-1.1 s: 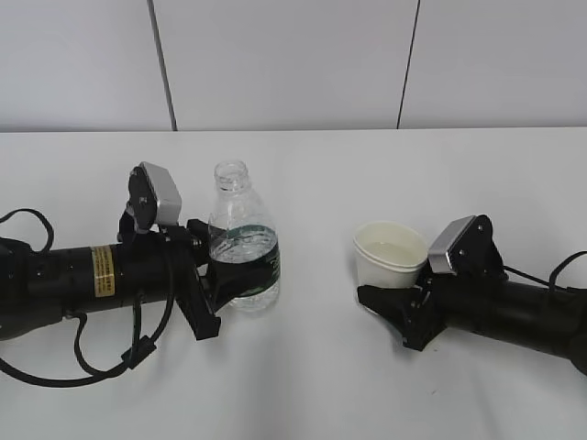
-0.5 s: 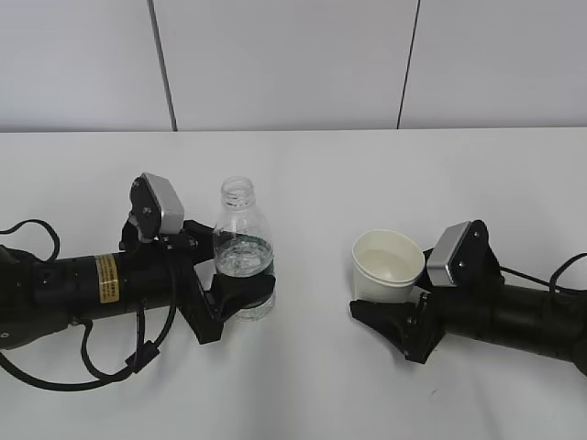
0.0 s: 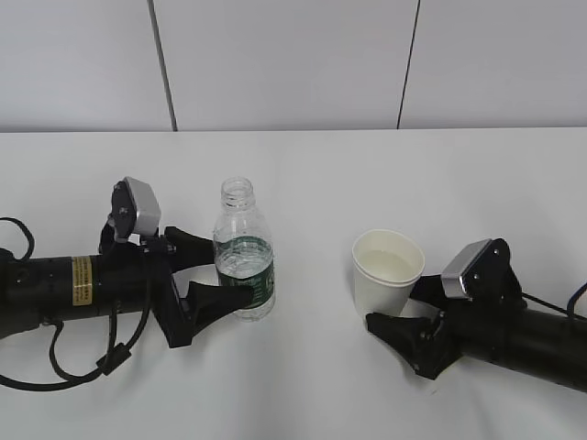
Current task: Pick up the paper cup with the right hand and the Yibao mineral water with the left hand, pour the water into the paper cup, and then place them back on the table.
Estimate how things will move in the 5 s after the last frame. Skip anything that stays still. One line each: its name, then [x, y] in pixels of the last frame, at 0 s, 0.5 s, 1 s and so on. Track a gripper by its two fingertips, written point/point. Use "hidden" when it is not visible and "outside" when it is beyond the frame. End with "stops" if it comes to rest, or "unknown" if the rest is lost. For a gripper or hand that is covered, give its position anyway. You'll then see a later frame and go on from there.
robot's left gripper: [232, 260]/[247, 291] [193, 277]/[209, 309] [157, 246]/[183, 268] [111, 219]/[146, 232] [40, 224]/[80, 228] [21, 230]/[62, 235] outside/[37, 222] outside outside outside outside
robot's right gripper: [374, 322]/[404, 289] [406, 341]/[443, 310] [474, 316]/[525, 305] [513, 304]/[568, 302] [506, 272]/[559, 273] [511, 254]/[563, 260] [505, 239]/[555, 245] [500, 235]/[553, 238] [512, 233]/[566, 232] [540, 223]/outside [549, 186]/outside

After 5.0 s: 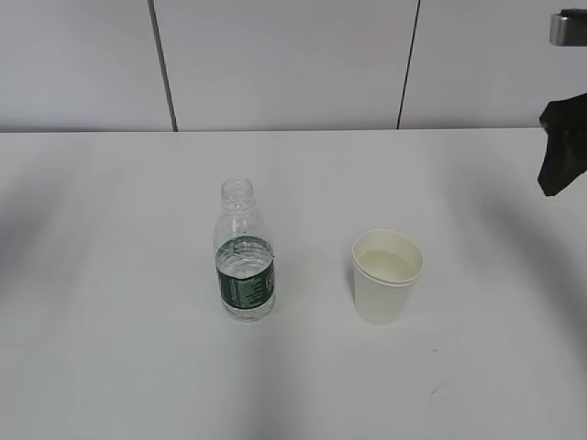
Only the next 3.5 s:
robot's right gripper: [549, 186]/outside outside outside outside outside outside stops

